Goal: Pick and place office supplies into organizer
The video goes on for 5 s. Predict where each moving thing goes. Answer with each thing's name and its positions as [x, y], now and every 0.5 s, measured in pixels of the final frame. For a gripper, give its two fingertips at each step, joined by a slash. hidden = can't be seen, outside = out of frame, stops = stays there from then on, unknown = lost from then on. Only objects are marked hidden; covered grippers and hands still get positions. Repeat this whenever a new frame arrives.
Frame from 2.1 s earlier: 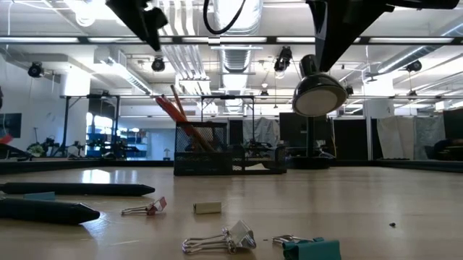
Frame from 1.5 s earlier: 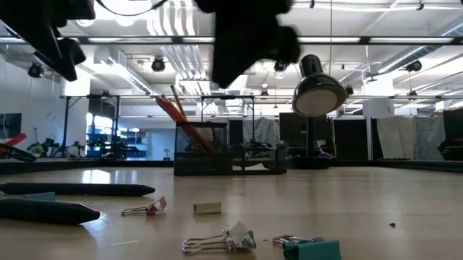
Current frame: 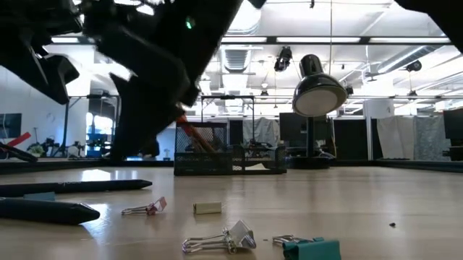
slim black pen: [72, 188] [72, 188] [112, 137] [151, 86] [173, 50] [169, 37] [165, 24] [171, 29] [180, 43] [190, 64] [200, 84]
robot's left gripper: [62, 99]/[41, 84] [62, 100]/[41, 84] [61, 101]/[39, 86] [66, 102]/[49, 93] [123, 20]/outside [154, 19]/outside [179, 31]/[177, 5] [174, 29]/[174, 14] [179, 35]/[179, 33] [198, 59]/[199, 58] [208, 47]/[209, 46]
robot's right gripper: [115, 154]/[127, 149] [114, 192]/[121, 186] [127, 204]/[128, 203] [149, 81]/[150, 81] [175, 51]/[175, 51] [181, 39]/[181, 40] [175, 30]/[176, 31] [181, 36]/[181, 36] [177, 22]/[189, 28] outside outside

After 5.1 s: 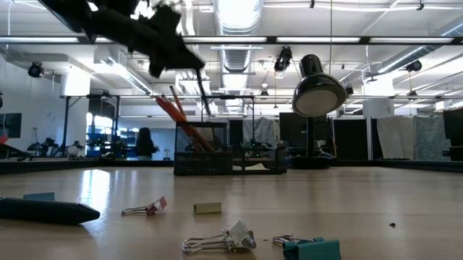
slim black pen: [203, 88] [202, 123] [199, 138] [199, 139] [199, 139] hidden hidden [199, 139] stops
black pen: [45, 211] [45, 211] [45, 211] [45, 211] [41, 212] [43, 211] [85, 181] [149, 95] [177, 13] hidden hidden
blue binder clip: [39, 197] [39, 197] [39, 197] [39, 197] [39, 197] [39, 197] [84, 193] [168, 183] [192, 179] stops
pink binder clip: [148, 207] [148, 207] [148, 207] [148, 207] [148, 207] [148, 207] [151, 207] [157, 207] stops
robot's left gripper: [204, 54]/[204, 54] [208, 100]/[211, 98] [169, 20]/outside [60, 43]/[30, 19] [51, 64]/[15, 44] [55, 55]/[21, 34] [55, 55]/[21, 35] [90, 41]/[69, 25] outside outside outside
robot's right gripper: outside outside/[288, 1] [271, 13]/[291, 22] [174, 55]/[198, 93] [29, 165]/[91, 163] [28, 244]/[88, 224] [105, 253]/[107, 251] [177, 58]/[178, 58] [190, 13]/[191, 13] outside outside

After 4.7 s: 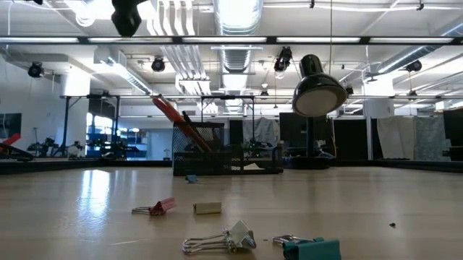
black pen: hidden hidden [185, 40] [198, 102] [199, 130] [199, 136] [199, 136] hidden hidden hidden hidden
blue binder clip: [192, 179] [192, 179] [192, 179] [192, 179] [192, 179] [192, 179] [192, 179] [192, 179] [193, 179] [197, 177] [201, 164]
robot's left gripper: outside outside [183, 12]/[183, 11] [204, 74]/[205, 74] [204, 92]/[208, 89] [152, 34]/[143, 12] [111, 3]/outside outside [104, 18]/outside stops
robot's right gripper: outside outside [245, 13]/[267, 21] [249, 2]/[276, 12] [252, 9]/[280, 18] [232, 83]/[258, 92] [190, 149]/[214, 154] [171, 178]/[195, 176] [185, 187]/[206, 184] [195, 192]/[201, 190] [196, 139]/[200, 139]

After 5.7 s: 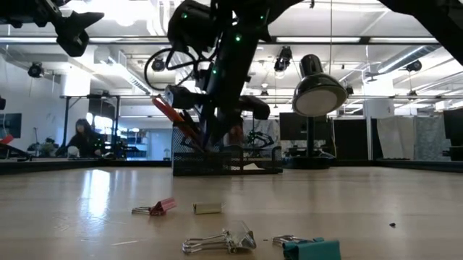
blue binder clip: [206, 147] [207, 163] [207, 167] [207, 167] [207, 167] [207, 167] [207, 167] [207, 167] hidden hidden [207, 167]
yellow binder clip: [208, 208] [208, 208] [208, 208] [208, 208] [208, 208] [208, 208] [208, 208] [214, 207] [225, 204] [213, 152] [200, 121]
robot's left gripper: [104, 15]/outside [105, 15]/outside [105, 16]/outside [109, 23]/outside [115, 34]/[103, 11] [115, 34]/[102, 9] [114, 33]/[102, 8] [113, 31]/[100, 6] [113, 28]/[100, 3] stops
robot's right gripper: [204, 144]/[209, 144] [201, 147]/[209, 148] [178, 124]/[203, 129] [226, 121]/[271, 135] [213, 178]/[273, 185] [213, 185]/[270, 186] [185, 181]/[240, 186] [191, 212]/[243, 212] [239, 218]/[253, 216] [201, 115]/[211, 117] [188, 119]/[193, 119]

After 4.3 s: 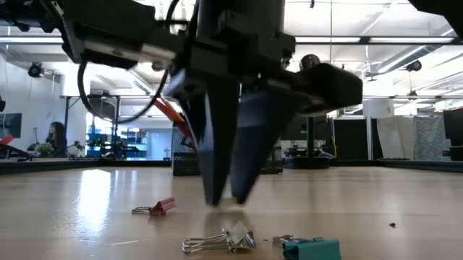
yellow binder clip: [227, 201] [199, 109] [204, 141] [217, 176] [217, 176] [218, 176] [218, 176] [216, 176] stops
robot's left gripper: [112, 28]/[99, 3] [112, 27]/[98, 1] [111, 25]/outside [105, 16]/outside [106, 18]/outside [107, 19]/outside [106, 18]/outside [106, 18]/outside [106, 19]/outside [103, 25]/outside [103, 25]/outside
robot's right gripper: [226, 200]/[238, 200] [192, 109]/[198, 110] [201, 135]/[206, 136] [199, 141]/[218, 142] [217, 147]/[240, 147] [214, 157]/[237, 157] [215, 173]/[235, 174] [216, 179]/[231, 180] [206, 177]/[217, 179] [206, 167]/[222, 168] [203, 151]/[205, 151]

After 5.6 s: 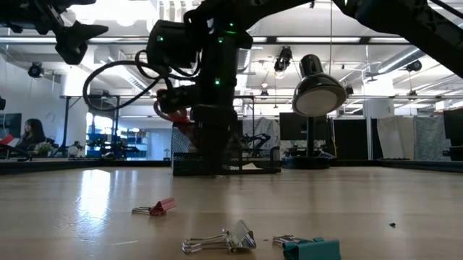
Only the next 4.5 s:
yellow binder clip: [215, 176] [215, 176] [217, 176] [219, 176] [203, 131] [205, 143] [207, 156] [208, 168] stops
robot's right gripper: [209, 174]/[209, 171] [213, 182]/[212, 178] [218, 181]/[216, 179] [221, 178]/[220, 178] [205, 140]/[206, 140] [199, 127]/[203, 127] [203, 138]/[207, 139] [197, 136]/[212, 138] [220, 87]/[244, 99] [153, 141]/[185, 149]

